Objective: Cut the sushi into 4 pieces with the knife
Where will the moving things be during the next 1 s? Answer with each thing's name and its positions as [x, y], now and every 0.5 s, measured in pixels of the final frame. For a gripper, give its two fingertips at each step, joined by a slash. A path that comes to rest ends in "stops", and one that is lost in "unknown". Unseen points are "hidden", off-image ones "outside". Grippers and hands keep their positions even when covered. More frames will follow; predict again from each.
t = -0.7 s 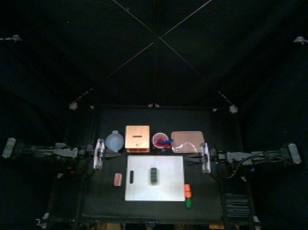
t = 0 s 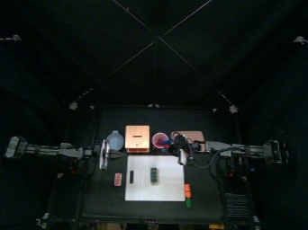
right gripper: [164, 152]/[168, 144] [158, 151]/[159, 142] [156, 147]/[156, 144]

